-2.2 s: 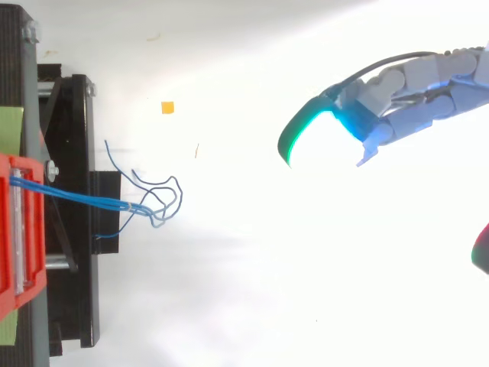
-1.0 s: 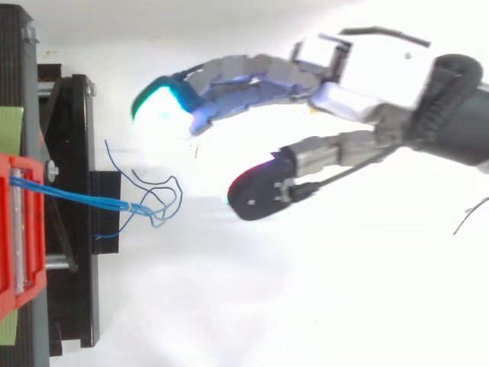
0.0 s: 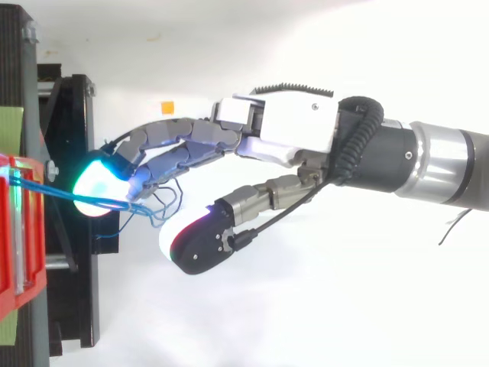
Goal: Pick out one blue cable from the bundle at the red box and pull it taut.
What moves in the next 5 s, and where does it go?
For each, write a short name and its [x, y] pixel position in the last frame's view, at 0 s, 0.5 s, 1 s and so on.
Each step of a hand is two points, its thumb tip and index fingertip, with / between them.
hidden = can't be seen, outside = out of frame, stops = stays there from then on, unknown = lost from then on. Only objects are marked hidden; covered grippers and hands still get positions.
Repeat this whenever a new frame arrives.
blue cable: [126, 203] [126, 203] [126, 204] [126, 207] [125, 211] [126, 213] [127, 208] [128, 204] [131, 189] [133, 174] [134, 171]
bundle of blue cables: [115, 205] [115, 205] [115, 206] [115, 209] [115, 212] [115, 213] [116, 210] [118, 206] [120, 193] [122, 179] [122, 177]
five-fingered robot hand: [167, 251]/[90, 213] [167, 247]/[99, 225] [166, 245]/[105, 235] [162, 245]/[105, 241] [158, 245]/[104, 246] [155, 244]/[108, 251] [158, 241]/[126, 253] [160, 238]/[144, 255] [160, 218]/[146, 237] [160, 199]/[149, 218] [153, 192]/[146, 216]

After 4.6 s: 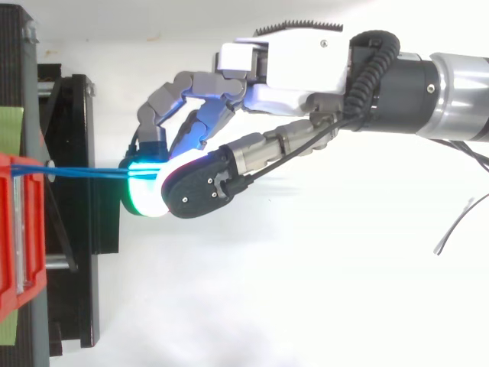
bundle of blue cables: [122, 176] [122, 177] [122, 176] [122, 176] [123, 180] [123, 177] [124, 176] [124, 177] [124, 178] [124, 185] [123, 195]
five-fingered robot hand: [160, 195]/[150, 215] [151, 191]/[145, 216] [143, 190]/[141, 215] [138, 196]/[138, 212] [143, 203]/[139, 211] [153, 213]/[146, 208] [164, 223]/[146, 207] [155, 210]/[144, 209] [143, 194]/[145, 208] [147, 200]/[146, 207] [155, 211]/[149, 206]

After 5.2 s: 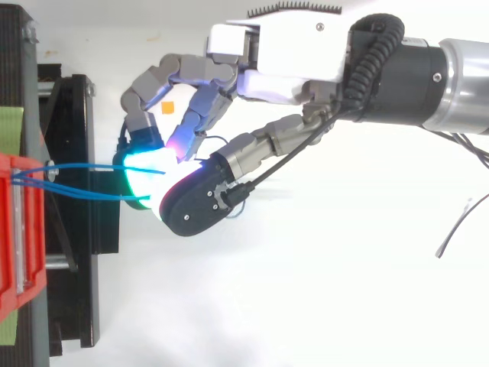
blue cable: [136, 168] [136, 167] [136, 157] [135, 158] [134, 159] [134, 159] [134, 158] [134, 160] [134, 161] stops
bundle of blue cables: [122, 198] [122, 199] [122, 190] [121, 190] [120, 192] [117, 197] [115, 201] stops
five-fingered robot hand: [158, 214]/[150, 206] [159, 215]/[151, 207] [147, 193]/[148, 205] [148, 181]/[146, 204] [153, 184]/[145, 204] [165, 208]/[148, 203] [176, 232]/[151, 203] [150, 177]/[147, 202] [140, 172]/[143, 203] [140, 171]/[140, 203] [137, 163]/[137, 203]

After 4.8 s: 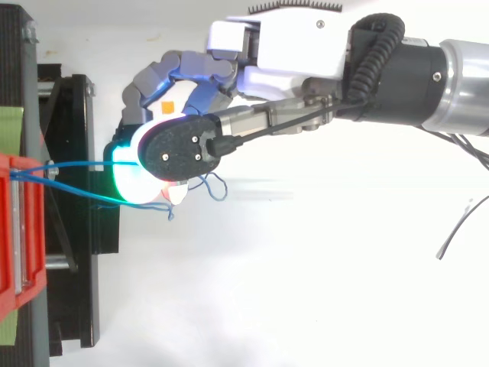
blue cable: [133, 164] [133, 165] [133, 167] [135, 167] [146, 167] [164, 164] [172, 159] stops
five-fingered robot hand: [138, 155]/[138, 203] [137, 172]/[137, 204] [137, 184]/[137, 205] [141, 183]/[142, 205] [159, 181]/[160, 206] [186, 178]/[185, 205] [201, 170]/[199, 198] [199, 169]/[195, 198] [200, 167]/[194, 197] [202, 166]/[195, 195] [205, 167]/[197, 193]

